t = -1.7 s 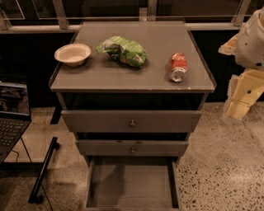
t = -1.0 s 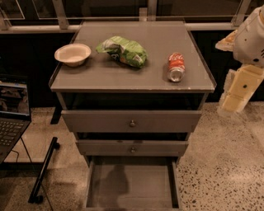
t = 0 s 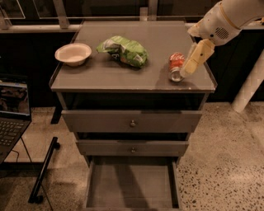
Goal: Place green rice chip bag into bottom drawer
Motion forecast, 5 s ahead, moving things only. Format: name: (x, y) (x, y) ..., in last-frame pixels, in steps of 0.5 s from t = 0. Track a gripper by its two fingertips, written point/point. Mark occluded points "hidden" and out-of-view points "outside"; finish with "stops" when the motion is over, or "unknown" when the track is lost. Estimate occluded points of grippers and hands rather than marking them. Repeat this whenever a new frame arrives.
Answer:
green rice chip bag: (123, 52) (123, 52) (123, 52) (123, 52) (123, 52) (123, 52) (123, 53) (121, 54) (121, 54) (119, 55) (125, 51)
robot gripper: (182, 75)/(189, 32) (163, 60)/(171, 24) (148, 55)/(157, 23) (137, 56)/(147, 26) (127, 60)/(138, 32) (122, 65)/(131, 38) (120, 65)/(126, 44) (120, 63)/(124, 49) (121, 61)/(123, 52) (120, 62)/(123, 53) (127, 58)/(130, 47)

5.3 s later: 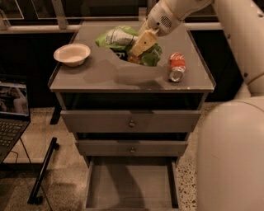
green rice chip bag: (130, 46) (134, 33) (132, 34) (126, 38) (121, 43) (126, 77) (137, 109) (136, 114) (134, 117) (141, 142) (156, 171)
robot gripper: (133, 54)/(135, 42) (138, 43)/(142, 30) (135, 46)/(140, 32) (129, 52)/(135, 37) (123, 57)/(130, 42) (128, 92)/(135, 78) (137, 120)/(144, 110) (136, 126)/(143, 116) (136, 129)/(142, 120) (139, 151)/(146, 143) (151, 178)/(158, 171)

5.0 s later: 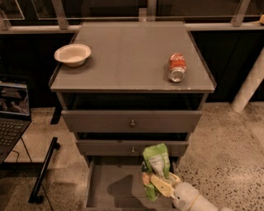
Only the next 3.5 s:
green rice chip bag: (156, 171) (159, 180) (158, 181) (158, 179) (156, 177) (155, 177) stops
robot gripper: (151, 178)/(158, 171) (156, 184)/(162, 179) (155, 185)/(161, 181) (156, 182)/(161, 178) (154, 179)/(158, 175) (152, 178)/(156, 175) stops

